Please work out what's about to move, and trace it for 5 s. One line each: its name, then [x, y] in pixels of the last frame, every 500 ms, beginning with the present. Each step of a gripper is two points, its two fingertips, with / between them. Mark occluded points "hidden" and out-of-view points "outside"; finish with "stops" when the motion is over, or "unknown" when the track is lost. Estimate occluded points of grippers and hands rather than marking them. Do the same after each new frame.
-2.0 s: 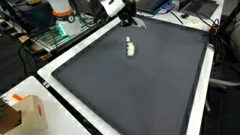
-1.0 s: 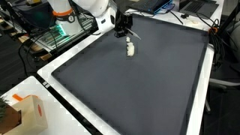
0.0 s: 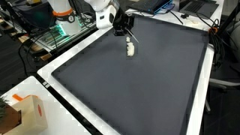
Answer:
white dough scraper with markers: [131, 34] [130, 31] [127, 29] [123, 28] [119, 29] [118, 34] [119, 36] [120, 38] [121, 40] [123, 40] [126, 39]
gripper: [131, 35]/[131, 35] [129, 33]/[130, 32] [125, 32]/[126, 32] [121, 30]/[122, 30] [117, 30]/[118, 30] [116, 35]/[117, 35] [115, 38]/[115, 39] [117, 41]/[117, 41] [120, 42]/[121, 42] [123, 42]/[123, 42] [125, 42]/[125, 42]

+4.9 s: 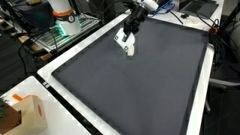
white dough scraper with markers: [125, 39] [128, 39] [132, 35] [136, 27] [138, 20] [138, 17] [137, 17] [133, 25] [128, 32] [129, 36] [132, 39]
gripper: [124, 42]/[124, 42] [128, 42]/[128, 42] [131, 38]/[132, 38] [137, 30]/[137, 29] [139, 22]/[139, 22] [139, 18]/[139, 18] [139, 19]/[139, 19] [133, 29]/[133, 29] [128, 35]/[128, 35] [130, 39]/[130, 39] [134, 42]/[134, 42]

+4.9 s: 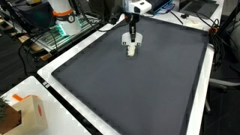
white dough scraper with markers: [132, 39] [132, 40] [129, 41] [128, 41] [130, 41] [136, 41] [141, 42] [137, 42] [124, 41] [118, 40] [123, 40]
large piece of white dough: [131, 50] [131, 50] [130, 50] [129, 51] [130, 51] [133, 50] [136, 50] [134, 50] [128, 50] [124, 49] [126, 49]
gripper: [133, 42]/[133, 42] [134, 43]/[134, 43] [130, 44]/[130, 43] [127, 44]/[127, 43] [131, 44]/[131, 43] [139, 44]/[139, 44] [142, 44]/[142, 44] [138, 45]/[139, 44] [125, 44]/[125, 44] [118, 43]/[118, 43] [125, 43]/[125, 42]

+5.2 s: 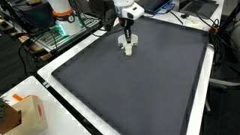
white dough scraper with markers: [128, 40] [135, 40] [141, 40] [138, 40] [129, 40] [126, 39] [124, 38] [125, 32] [127, 22] [127, 16] [128, 9]
gripper: [129, 43]/[129, 43] [137, 43]/[137, 43] [142, 43]/[142, 43] [139, 43]/[139, 43] [129, 43]/[129, 42] [126, 41]/[126, 41] [124, 42]/[124, 41] [126, 36]/[126, 35] [127, 23]/[127, 23] [128, 14]/[128, 14] [128, 11]/[129, 11]

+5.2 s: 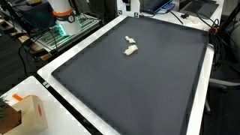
white dough scraper with markers: [128, 7] [133, 12] [134, 17] [133, 22] [130, 27] [128, 30] [129, 31] [130, 31] [129, 27] [127, 23] [125, 21]
gripper: [129, 11]/[129, 11] [134, 15]/[134, 15] [136, 19]/[136, 18] [134, 25]/[134, 24] [130, 29]/[130, 28] [128, 32]/[129, 31] [129, 33]/[129, 33] [130, 33]/[131, 33] [130, 29]/[130, 29] [127, 26]/[127, 26] [124, 23]/[124, 23]

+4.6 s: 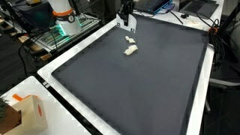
white dough scraper with markers: [126, 23] [124, 21] [124, 24] [125, 30] [125, 36] [125, 39] [125, 42] [126, 44] [126, 45] [128, 43] [130, 40]
gripper: [126, 26]/[126, 26] [123, 23]/[124, 23] [123, 26]/[123, 26] [126, 33]/[126, 33] [124, 39]/[125, 39] [124, 42]/[124, 42] [125, 45]/[125, 45] [125, 46]/[125, 46] [126, 47]/[126, 47] [128, 46]/[128, 46] [131, 42]/[131, 42]

